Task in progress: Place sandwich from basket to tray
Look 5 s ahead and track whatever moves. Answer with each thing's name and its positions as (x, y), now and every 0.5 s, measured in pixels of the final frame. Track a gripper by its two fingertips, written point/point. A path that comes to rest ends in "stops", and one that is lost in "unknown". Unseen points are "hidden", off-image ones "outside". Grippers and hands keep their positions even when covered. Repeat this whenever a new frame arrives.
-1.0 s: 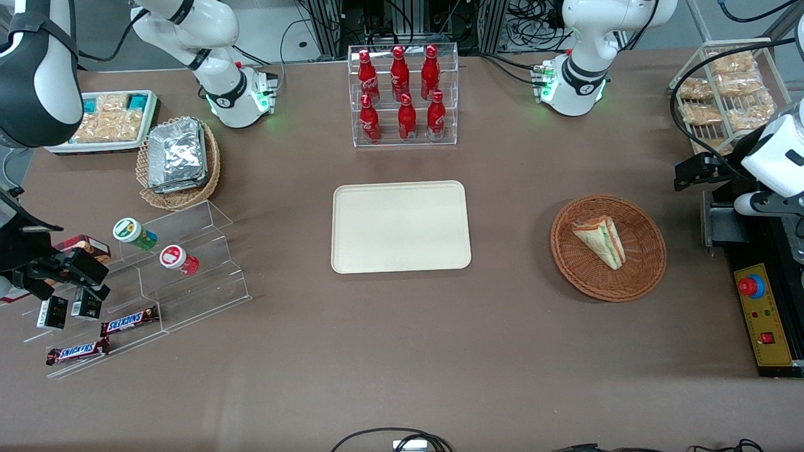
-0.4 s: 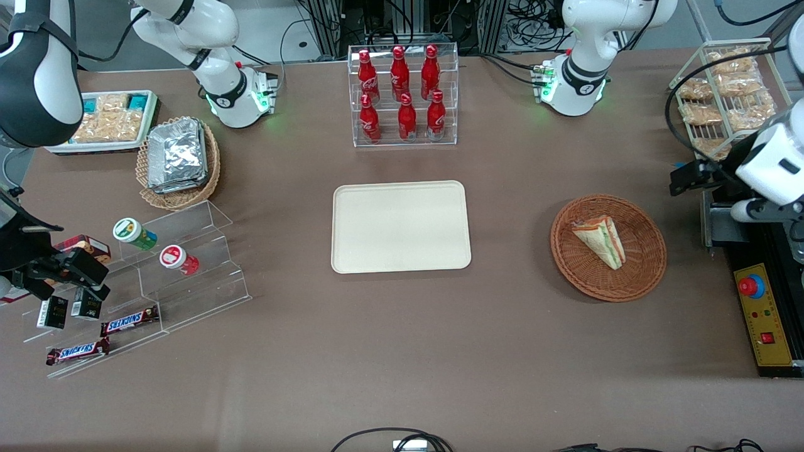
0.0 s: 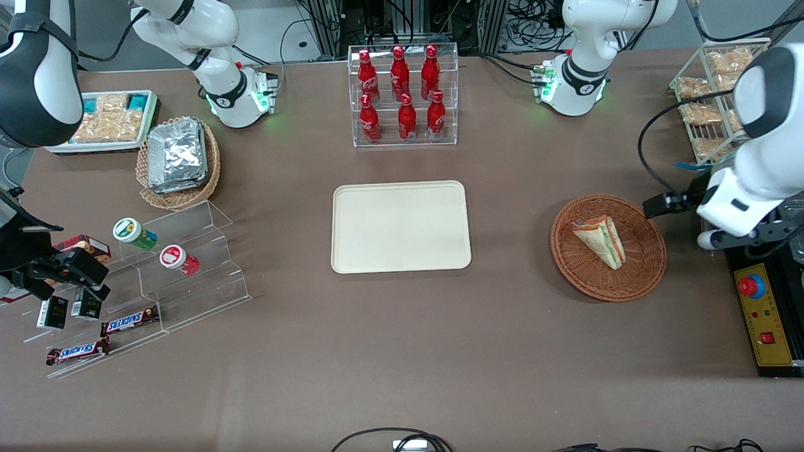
wrapped triangular sandwich: (602, 240) (602, 240) (602, 240) (602, 240) (602, 240) (603, 241) (615, 238) (591, 238) (533, 239) (479, 233) (445, 229)
gripper: (648, 214)/(694, 207) (622, 230)/(659, 218) (605, 235)/(637, 221) (593, 237)/(621, 223) (589, 239)/(612, 226) (592, 237)/(601, 232) (611, 229)/(617, 226) (581, 227)/(589, 225) (522, 224)/(531, 224) (473, 216)/(481, 217) (439, 218)/(447, 218)

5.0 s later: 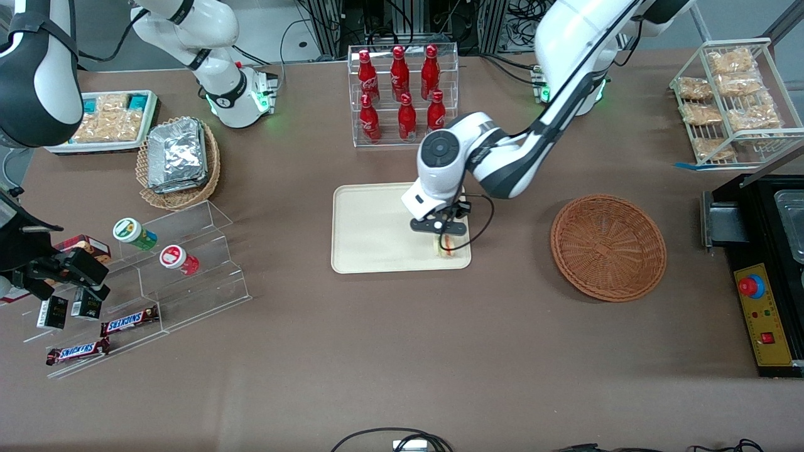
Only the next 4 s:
gripper: (439, 218)/(446, 218) (430, 214)/(436, 214) (421, 213)/(446, 216) (420, 225)/(454, 225) (462, 244)/(500, 236) (541, 257)/(581, 241) (606, 238)/(653, 227) (665, 198)/(717, 198) (664, 189)/(717, 193)

